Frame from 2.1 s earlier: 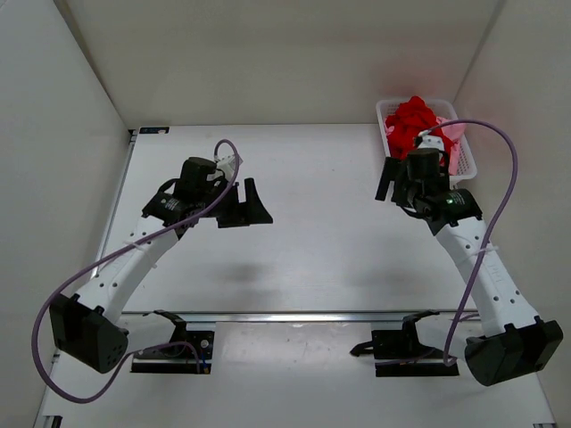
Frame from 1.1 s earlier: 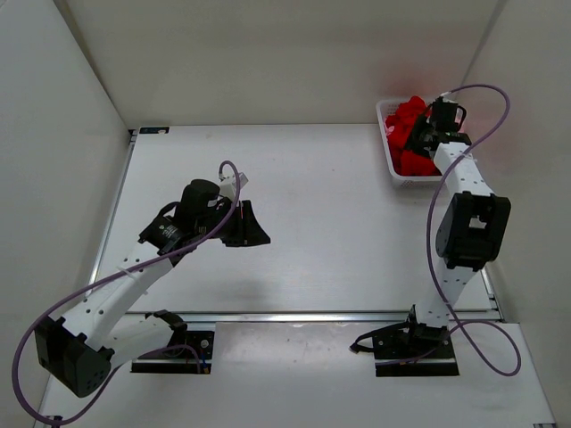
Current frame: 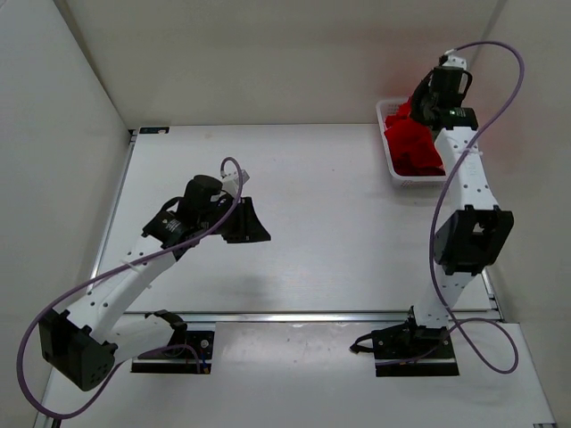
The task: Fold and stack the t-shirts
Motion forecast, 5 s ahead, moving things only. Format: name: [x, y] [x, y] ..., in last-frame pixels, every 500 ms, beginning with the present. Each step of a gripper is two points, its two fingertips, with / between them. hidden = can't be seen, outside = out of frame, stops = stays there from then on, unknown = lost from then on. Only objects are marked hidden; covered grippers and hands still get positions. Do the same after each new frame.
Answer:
red t-shirt: [416, 132] [377, 149] [340, 178] [308, 219] [295, 227] [294, 226] [294, 226] [294, 226] [294, 226] [298, 206] [303, 178]
robot's left gripper: [264, 233]/[273, 232] [243, 213]/[257, 207] [237, 193]/[255, 188] [250, 210]/[266, 210] [261, 224]/[276, 229] [254, 257]/[276, 259] [271, 258]/[290, 257] [259, 263]/[279, 261] [273, 266]/[288, 263] [284, 253]/[285, 253] [250, 155]/[251, 155]
robot's right gripper: [415, 113]/[415, 113] [407, 27]/[407, 27] [377, 132]/[377, 132] [314, 127]/[314, 127] [356, 134]/[360, 134] [355, 239]/[365, 240] [357, 244]/[369, 247] [360, 236]/[371, 240] [358, 240]/[369, 245] [361, 233]/[362, 234] [371, 172]/[371, 172]

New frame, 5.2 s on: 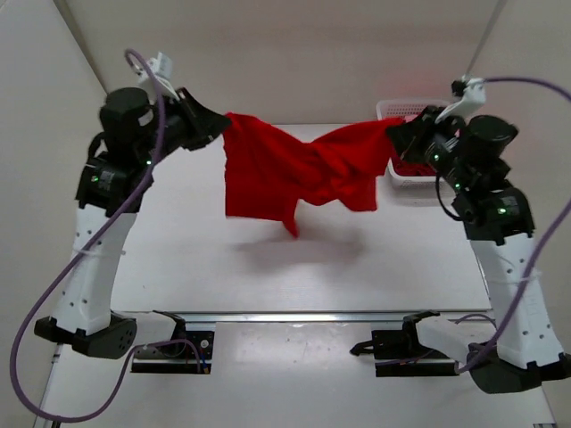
red t-shirt: [305, 168] [296, 210] [292, 231] stops
robot's left gripper: [234, 110]/[235, 110] [212, 132]/[214, 132] [213, 159]/[232, 150] [196, 251]/[211, 245] [212, 287]/[228, 277] [225, 268]/[225, 268] [217, 288]/[234, 275] [198, 260]/[217, 249] [202, 265]/[217, 258] [222, 248]/[222, 248] [230, 239]/[230, 239]
robot's right gripper: [387, 130]/[387, 130] [372, 127]/[372, 127] [360, 156]/[368, 158] [355, 219]/[356, 219] [350, 243]/[352, 243] [349, 243]/[352, 243] [349, 238]/[351, 238] [347, 240]/[350, 240] [341, 243]/[344, 243] [343, 242]/[345, 242] [342, 236]/[344, 236]

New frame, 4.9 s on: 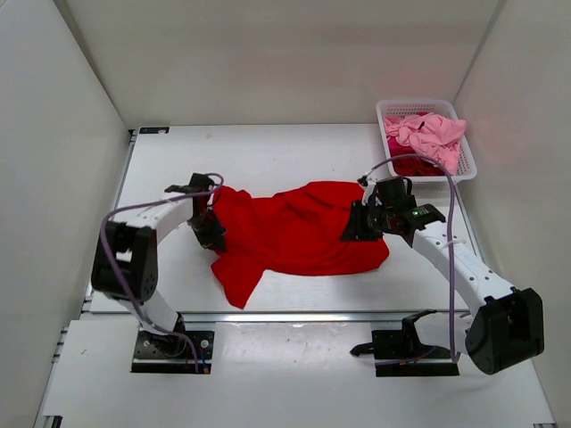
robot's left gripper: [225, 250]/[225, 250] [213, 253]/[213, 253] [217, 265]/[217, 265] [232, 231]/[238, 228] [201, 239]/[206, 235] [208, 241]/[215, 235] [209, 236]/[212, 234] [206, 242]/[206, 242] [213, 257]/[213, 257] [218, 247]/[218, 247] [221, 237]/[221, 237]
robot's right gripper: [341, 239]/[344, 239] [340, 235]/[343, 235] [343, 244]/[346, 244] [347, 246]/[351, 246] [345, 244]/[349, 244] [344, 248]/[348, 248] [352, 247]/[357, 247] [369, 263]/[378, 266] [379, 257]/[387, 262] [378, 256]/[379, 257] [380, 258]/[388, 261]

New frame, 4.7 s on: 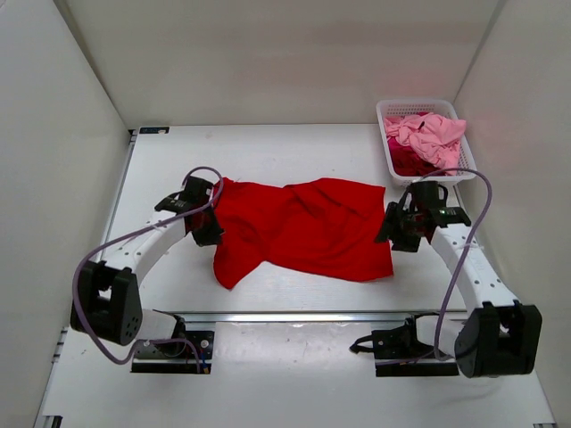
red t-shirt: [297, 228] [298, 229] [299, 229] [299, 229] [297, 222] [324, 188] [340, 201] [346, 233] stops
robot's left gripper: [220, 241]/[220, 241] [221, 238]/[221, 238] [225, 239]/[225, 239] [228, 244]/[228, 244] [228, 233]/[228, 233] [163, 71]/[163, 71] [206, 157]/[206, 157] [270, 216]/[275, 213] [289, 186]/[294, 184] [280, 201]/[285, 200] [286, 200]/[293, 198]
robot's right gripper: [376, 243]/[389, 248] [383, 274]/[390, 278] [385, 276]/[391, 281] [384, 279]/[389, 284] [387, 264]/[387, 264] [413, 112]/[413, 112] [396, 120]/[396, 120] [398, 199]/[398, 199] [391, 218]/[391, 218] [396, 221]/[396, 221] [393, 227]/[393, 227]

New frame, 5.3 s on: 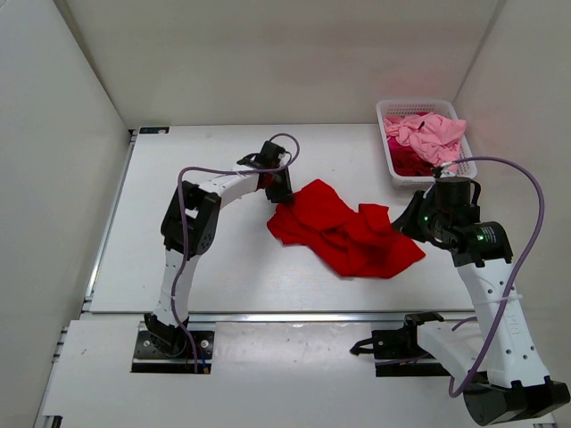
robot's left gripper: [287, 203]/[294, 202] [286, 205]/[293, 203] [287, 212]/[294, 210] [285, 217]/[294, 214] [285, 207]/[293, 205] [285, 210]/[293, 208] [287, 214]/[294, 212] [287, 216]/[294, 214] [288, 216]/[296, 213] [289, 215]/[297, 213] [292, 212]/[292, 212]

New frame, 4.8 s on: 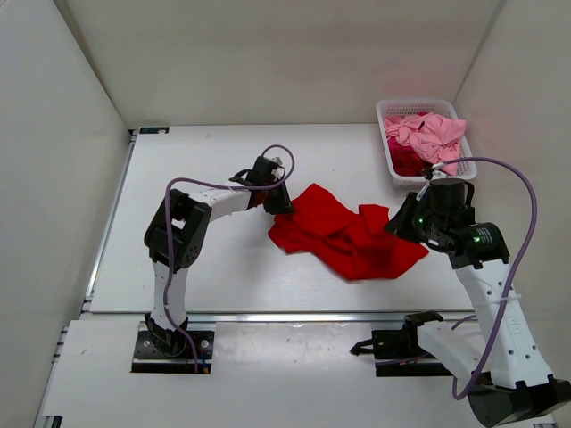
red t-shirt: [346, 236] [345, 237] [326, 233] [323, 220] [280, 196] [250, 214] [297, 217] [289, 211] [281, 194] [282, 201] [264, 200]
robot's left gripper: [290, 213]/[294, 211] [280, 204]/[280, 204] [237, 188]/[237, 188] [194, 138]/[194, 138] [184, 83]/[184, 83] [146, 86]/[146, 86] [191, 137]/[191, 137] [192, 60]/[192, 60] [153, 101]/[153, 101] [189, 220]/[189, 220] [136, 143]/[136, 143]
robot's right gripper: [386, 229]/[386, 229] [395, 224]/[395, 224] [396, 220]/[396, 220] [420, 142]/[420, 142] [334, 101]/[334, 101] [355, 130]/[355, 130] [375, 63]/[375, 63] [348, 76]/[348, 76] [366, 55]/[366, 55] [376, 233]/[376, 233] [405, 159]/[405, 159]

